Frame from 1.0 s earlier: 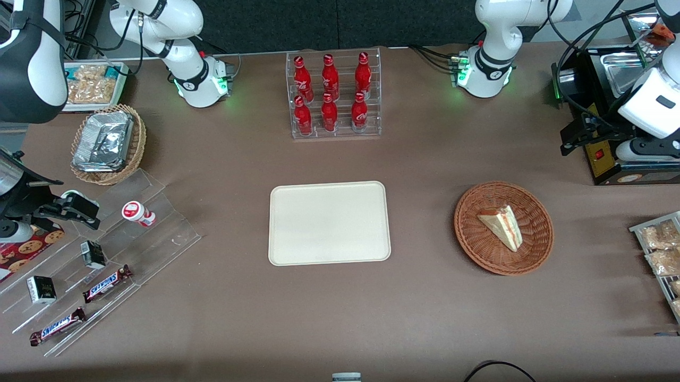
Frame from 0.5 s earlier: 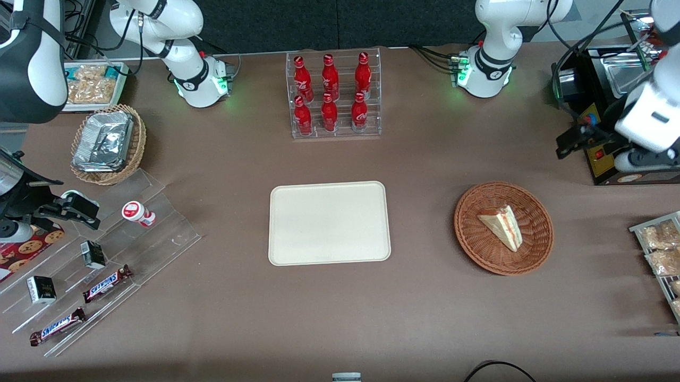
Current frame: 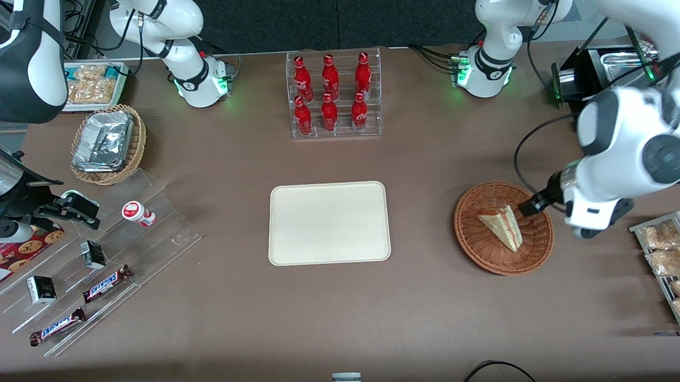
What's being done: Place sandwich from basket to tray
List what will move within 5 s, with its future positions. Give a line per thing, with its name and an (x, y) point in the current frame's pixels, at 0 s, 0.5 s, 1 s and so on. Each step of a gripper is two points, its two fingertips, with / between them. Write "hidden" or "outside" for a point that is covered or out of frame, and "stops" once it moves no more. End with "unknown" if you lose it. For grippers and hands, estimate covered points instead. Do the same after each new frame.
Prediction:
wrapped triangular sandwich: (504, 226) (504, 226) (504, 227) (504, 230) (490, 229) (409, 220) (348, 217) (331, 221) stops
gripper: (523, 206)/(550, 187) (502, 222)/(525, 204) (492, 228)/(511, 211) (493, 228)/(502, 220) (487, 224)/(496, 219) (404, 204)/(411, 203) (342, 204)/(348, 203) (329, 214)/(335, 214) (322, 219)/(338, 217) (335, 226)/(367, 220) (434, 217)/(467, 213)

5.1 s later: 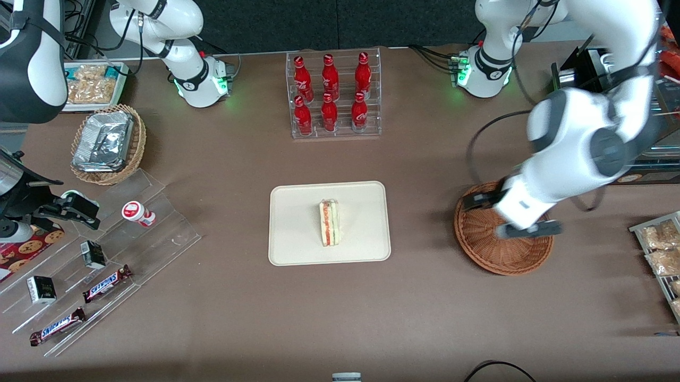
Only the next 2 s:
gripper: (464, 209)/(497, 207) (538, 161)/(577, 161) (557, 138)/(600, 138) (560, 132)/(606, 132) (566, 134)/(612, 134)

